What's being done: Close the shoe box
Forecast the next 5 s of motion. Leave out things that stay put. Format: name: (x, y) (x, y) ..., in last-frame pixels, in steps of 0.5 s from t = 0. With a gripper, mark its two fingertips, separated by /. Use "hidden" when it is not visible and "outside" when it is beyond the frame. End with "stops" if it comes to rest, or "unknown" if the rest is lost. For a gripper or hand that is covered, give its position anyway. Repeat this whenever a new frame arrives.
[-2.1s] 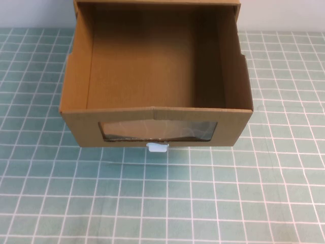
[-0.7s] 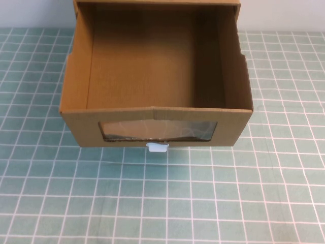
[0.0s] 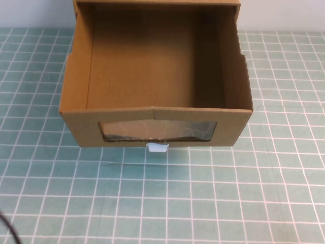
brown cardboard shoe box drawer: (156, 75) (156, 75) (156, 75) (156, 75) (156, 75) (156, 75) (156, 75) (156, 74) (153, 69) (155, 59) (155, 48)
left gripper: outside (20, 18)/(20, 27) outside outside outside outside outside outside (112, 1)/(112, 5) (112, 1)/(112, 4) outside
right gripper: outside outside outside outside outside outside (268, 148)/(270, 159) (164, 122)/(168, 134) (144, 96)/(147, 107) (153, 65)/(155, 76) (152, 41)/(153, 52)

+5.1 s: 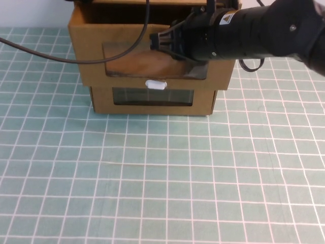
brown cardboard shoe box drawer: (154, 46) (155, 42) (155, 40) (155, 34) stops
left gripper: outside (112, 1)/(112, 4) outside (50, 5)/(50, 15) outside outside (4, 204)/(8, 210) stops
right gripper: (151, 36)/(152, 47) (145, 24)/(146, 35) (151, 23)/(152, 35) (231, 42)/(231, 53) outside outside outside outside outside outside outside

